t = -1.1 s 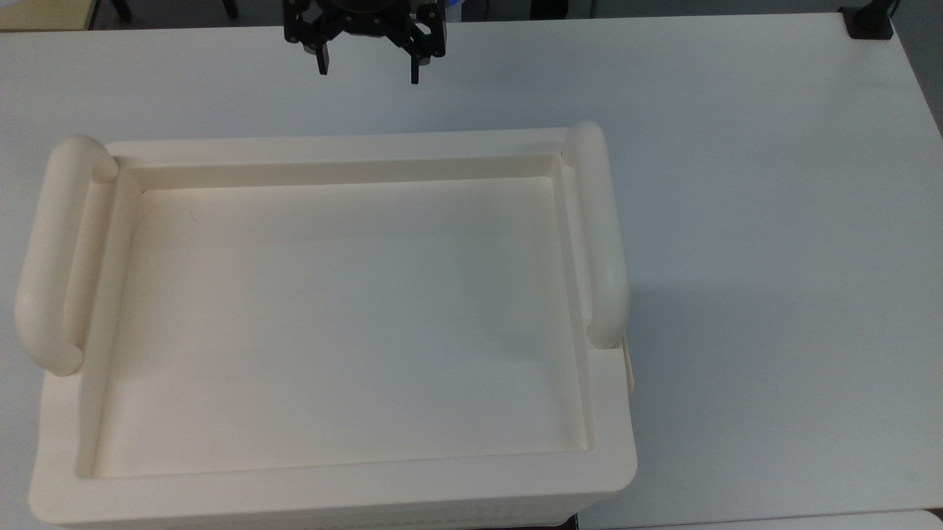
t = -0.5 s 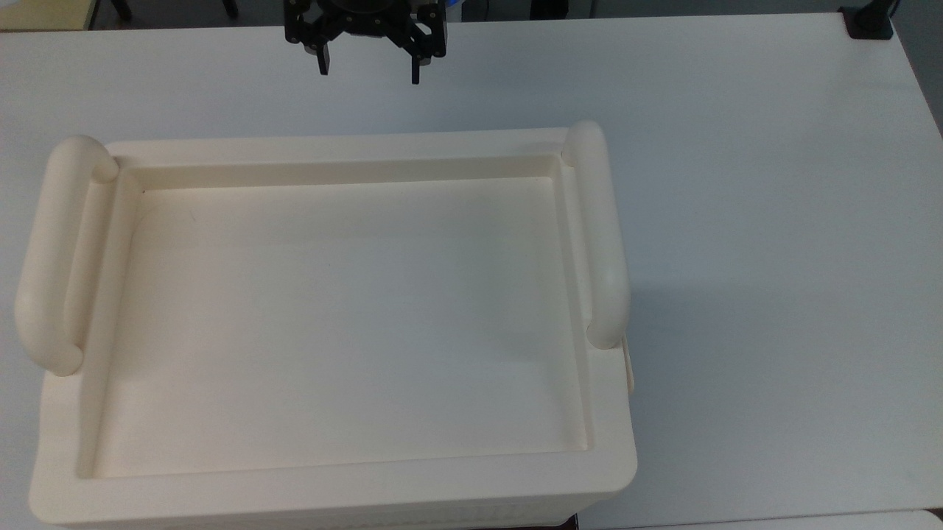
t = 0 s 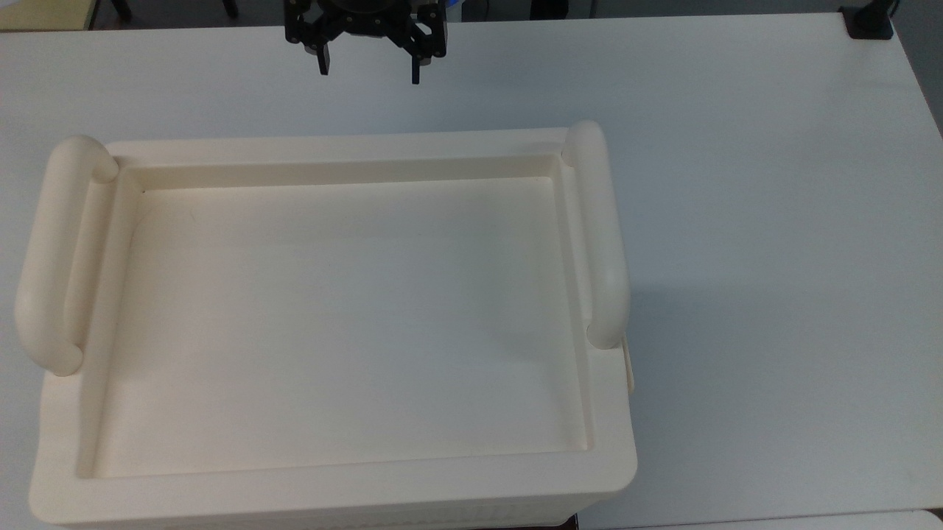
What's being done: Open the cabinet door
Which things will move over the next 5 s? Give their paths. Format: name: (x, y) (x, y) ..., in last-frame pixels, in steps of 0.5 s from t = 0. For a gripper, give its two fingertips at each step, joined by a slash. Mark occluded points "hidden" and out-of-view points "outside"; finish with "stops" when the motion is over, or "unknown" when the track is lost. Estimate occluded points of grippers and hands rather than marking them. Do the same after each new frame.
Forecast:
gripper: (332, 71)/(414, 78) (334, 81)/(418, 87) (374, 117)/(464, 118) (411, 157)/(510, 155) (442, 177)/(536, 174) (442, 196)/(527, 195) (475, 203)/(514, 201) (492, 200)/(511, 199) (485, 168)/(504, 167) (402, 102)/(477, 106) (406, 76)/(500, 78)

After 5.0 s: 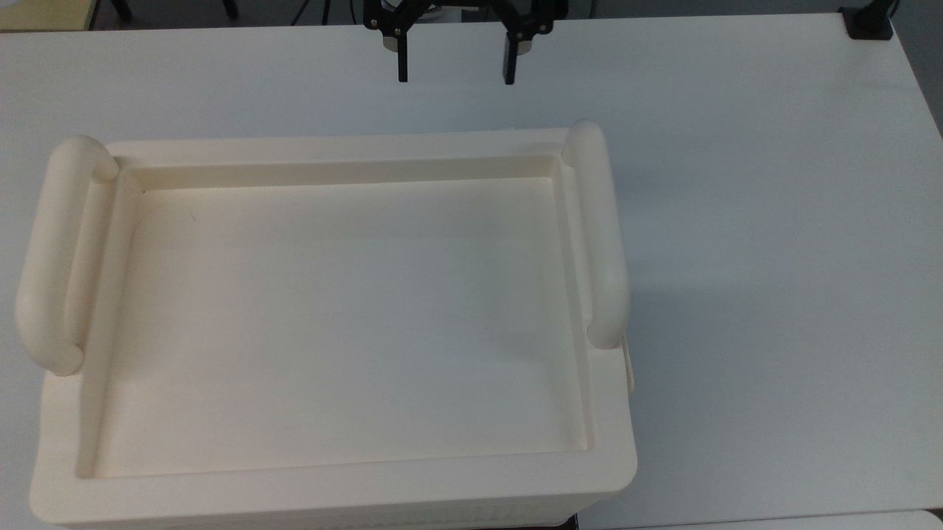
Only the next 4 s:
white cabinet door: hidden hidden hidden (358, 171) (346, 150) (283, 119) (199, 99) (184, 93) (194, 91)
gripper: (408, 78)/(505, 79) (455, 98)/(565, 92) (476, 146)/(584, 137) (476, 165)/(577, 154) (446, 148)/(542, 140) (347, 92)/(440, 94) (341, 92)/(430, 95) (321, 102)/(405, 106) (324, 100)/(405, 104)

